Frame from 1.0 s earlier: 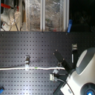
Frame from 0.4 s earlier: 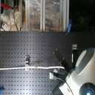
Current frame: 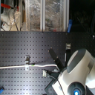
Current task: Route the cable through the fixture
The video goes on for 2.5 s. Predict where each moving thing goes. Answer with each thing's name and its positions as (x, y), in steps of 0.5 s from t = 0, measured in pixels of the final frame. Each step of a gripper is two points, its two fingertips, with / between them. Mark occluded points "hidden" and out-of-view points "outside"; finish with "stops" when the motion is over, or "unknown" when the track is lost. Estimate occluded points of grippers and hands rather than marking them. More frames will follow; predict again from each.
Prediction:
white cable with green marker: (45, 66) (45, 65) (45, 64) (44, 62) (43, 62) (43, 62)
robot's right gripper: (62, 43)/(62, 43) (61, 43)/(62, 42) (57, 42)/(58, 41) (54, 41)/(55, 40) (51, 39)/(51, 38) (49, 38)/(49, 37)

